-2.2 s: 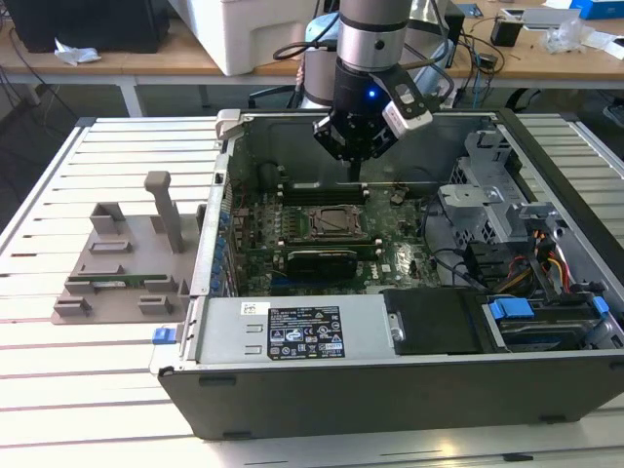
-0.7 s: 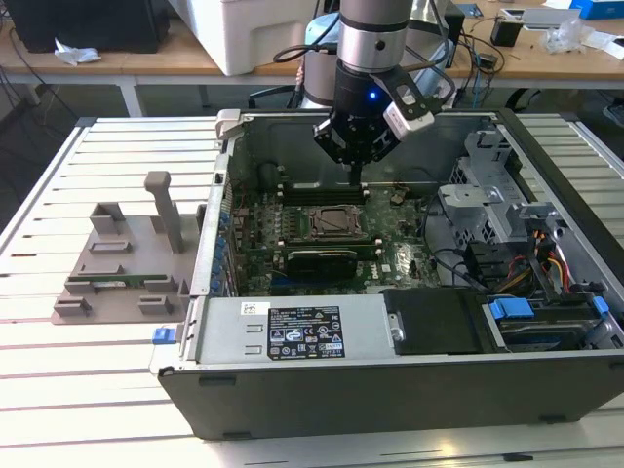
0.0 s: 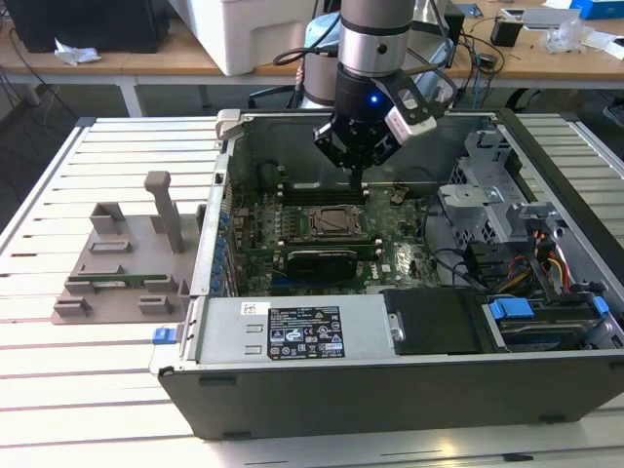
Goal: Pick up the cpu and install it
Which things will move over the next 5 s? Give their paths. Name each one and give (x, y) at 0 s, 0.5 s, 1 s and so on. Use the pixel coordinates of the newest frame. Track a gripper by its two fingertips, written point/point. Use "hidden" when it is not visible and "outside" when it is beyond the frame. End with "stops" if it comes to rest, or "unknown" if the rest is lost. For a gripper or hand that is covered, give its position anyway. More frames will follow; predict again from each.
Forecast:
gripper: (354, 186)/(353, 186) (354, 189)/(354, 189) (355, 194)/(355, 195) (355, 196)/(355, 197) (355, 199)/(354, 199) (355, 203)/(354, 203) (353, 208)/(353, 208) (353, 211)/(353, 211) (353, 213)/(353, 213) stops

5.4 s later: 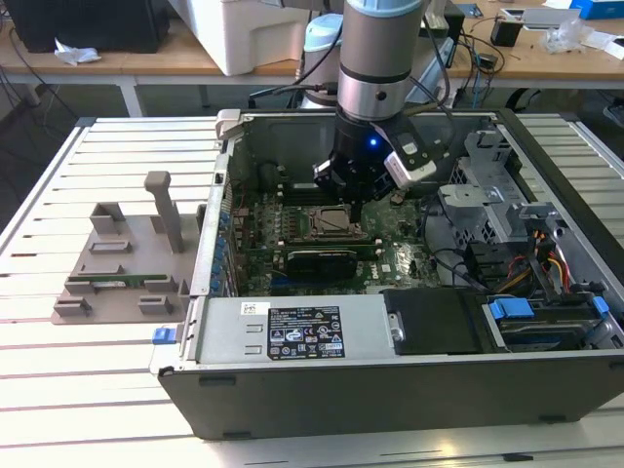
gripper: (353, 220)/(353, 220) (353, 224)/(353, 224) (353, 228)/(352, 228) (350, 231)/(349, 231) (338, 229)/(338, 229) (332, 231)/(332, 231) (330, 233)/(330, 233) (328, 237)/(328, 237) (322, 239)/(321, 239) (313, 239)/(312, 239) (308, 239)/(307, 239)

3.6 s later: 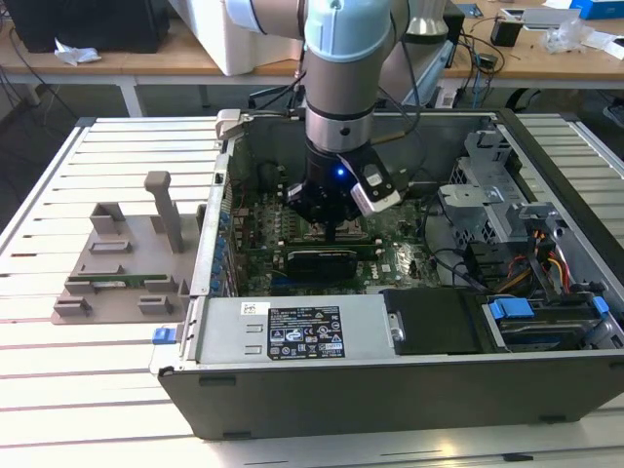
gripper: (328, 237)/(328, 237) (319, 239)/(319, 239) (312, 239)/(312, 239) (307, 239)/(306, 239) (304, 236)/(304, 236) (304, 235)/(303, 235) (305, 226)/(304, 227) (319, 224)/(319, 224) (336, 221)/(335, 221) (340, 215)/(339, 215) (341, 203)/(341, 203)

